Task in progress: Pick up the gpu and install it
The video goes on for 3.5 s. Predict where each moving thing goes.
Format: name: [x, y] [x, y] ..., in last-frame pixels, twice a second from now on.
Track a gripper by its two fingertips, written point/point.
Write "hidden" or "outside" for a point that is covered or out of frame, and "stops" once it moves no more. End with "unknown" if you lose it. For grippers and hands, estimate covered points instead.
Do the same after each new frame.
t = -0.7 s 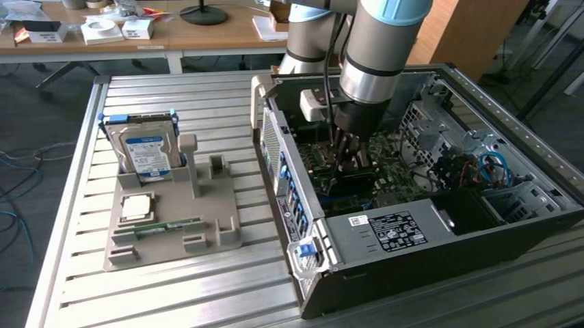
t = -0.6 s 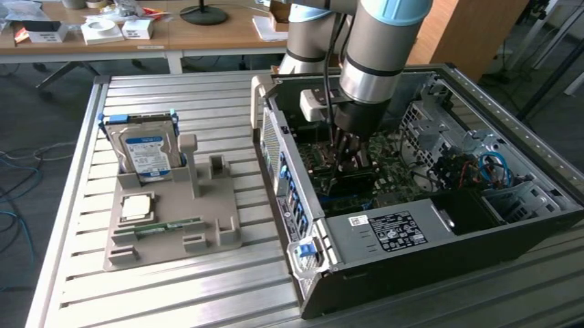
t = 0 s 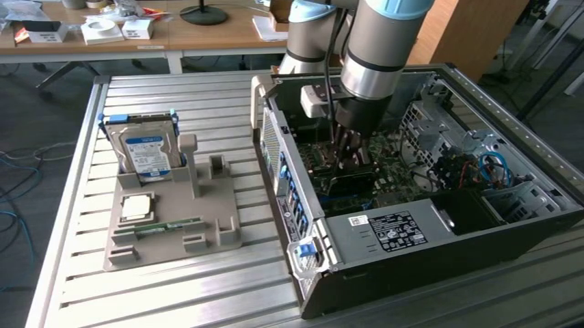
gripper: [339, 172]/[339, 172] [340, 167]/[340, 167] [341, 164]/[341, 165] [341, 164]/[341, 165] [342, 161]/[342, 161] [344, 157]/[344, 157] [345, 153]/[345, 153] [346, 150]/[346, 151]

